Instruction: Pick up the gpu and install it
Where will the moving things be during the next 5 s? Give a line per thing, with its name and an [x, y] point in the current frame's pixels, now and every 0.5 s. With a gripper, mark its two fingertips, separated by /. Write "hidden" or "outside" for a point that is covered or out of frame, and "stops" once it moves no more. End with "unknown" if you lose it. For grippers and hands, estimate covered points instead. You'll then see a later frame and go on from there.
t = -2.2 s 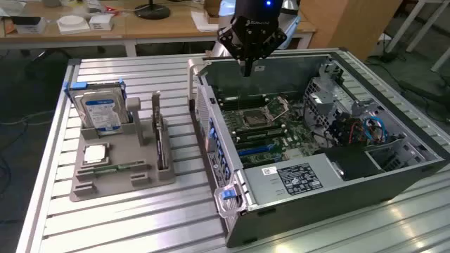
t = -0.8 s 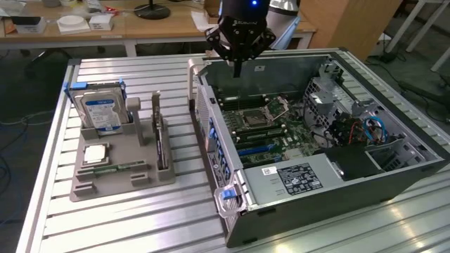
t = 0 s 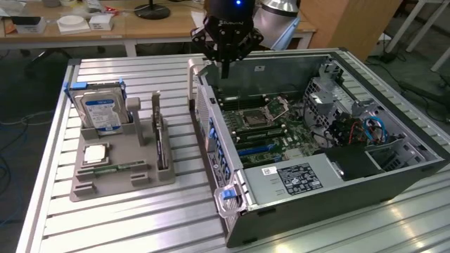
gripper: [223, 76]/[222, 76] [214, 77]/[214, 77] [204, 78]/[204, 78] [195, 79]/[195, 79] [185, 80]/[185, 80] [176, 81]/[175, 81] [165, 82]/[165, 82] [153, 83]/[153, 83] [143, 84]/[143, 84] [139, 85]/[139, 85] [139, 85]/[139, 85]

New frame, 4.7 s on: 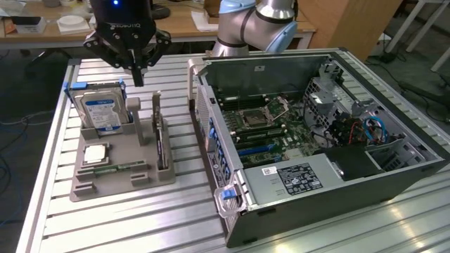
gripper: [139, 85]/[139, 85] [140, 85]/[139, 85] [145, 85]/[134, 85] [150, 84]/[128, 85] [155, 82]/[122, 86] [157, 84]/[120, 90] [158, 89]/[121, 93] [159, 93]/[123, 96] [160, 97]/[124, 100] [161, 99]/[126, 102] [167, 102]/[132, 105]

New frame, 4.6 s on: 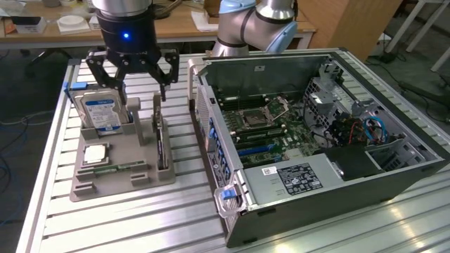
gripper: [163, 100]/[128, 103] [167, 103]/[132, 106] [167, 107]/[133, 110] [168, 110]/[134, 113] [170, 111]/[136, 114] [170, 113]/[137, 117] [171, 118]/[138, 122] [171, 122]/[139, 126] [172, 124]/[140, 130] [173, 127]/[141, 132] [174, 130]/[143, 135]

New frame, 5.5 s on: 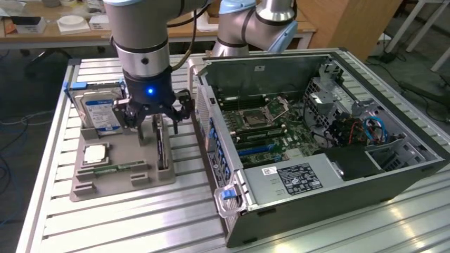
gripper: [175, 132]/[144, 137] [175, 135]/[145, 140] [176, 137]/[146, 142] [176, 138]/[146, 143] [176, 138]/[147, 143] [173, 140]/[151, 143] [170, 140]/[153, 143] stops

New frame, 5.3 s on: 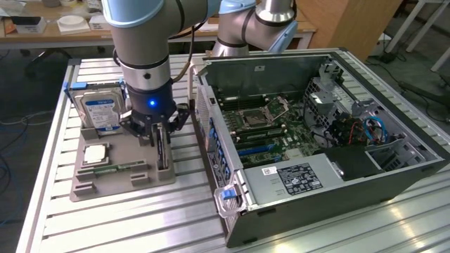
graphics card: [160, 136] [160, 136] [160, 136] [160, 136] [159, 135] [159, 131] [158, 126] [157, 122] [156, 118] [156, 115] [155, 110]
gripper: [168, 141]/[154, 144] [165, 142]/[158, 144] [165, 142]/[158, 144] [165, 142]/[158, 144] [164, 140]/[157, 142] [163, 135]/[156, 136] [163, 130]/[155, 131] [162, 124]/[154, 126] [161, 120]/[153, 121] [161, 117]/[153, 118] [160, 110]/[152, 112]

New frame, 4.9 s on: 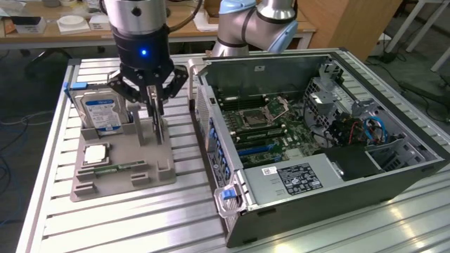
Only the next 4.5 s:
graphics card: [155, 112] [155, 104] [153, 97] [153, 91] [153, 85] [158, 81] [162, 76] [166, 71] [171, 66] [184, 65]
gripper: [160, 112]/[152, 113] [159, 104]/[151, 105] [158, 95]/[149, 96] [157, 90]/[148, 91] [156, 82]/[147, 84] [155, 76]/[146, 77] [154, 67]/[144, 68] [161, 65]/[151, 66] [175, 64]/[165, 65] [188, 63]/[179, 64]

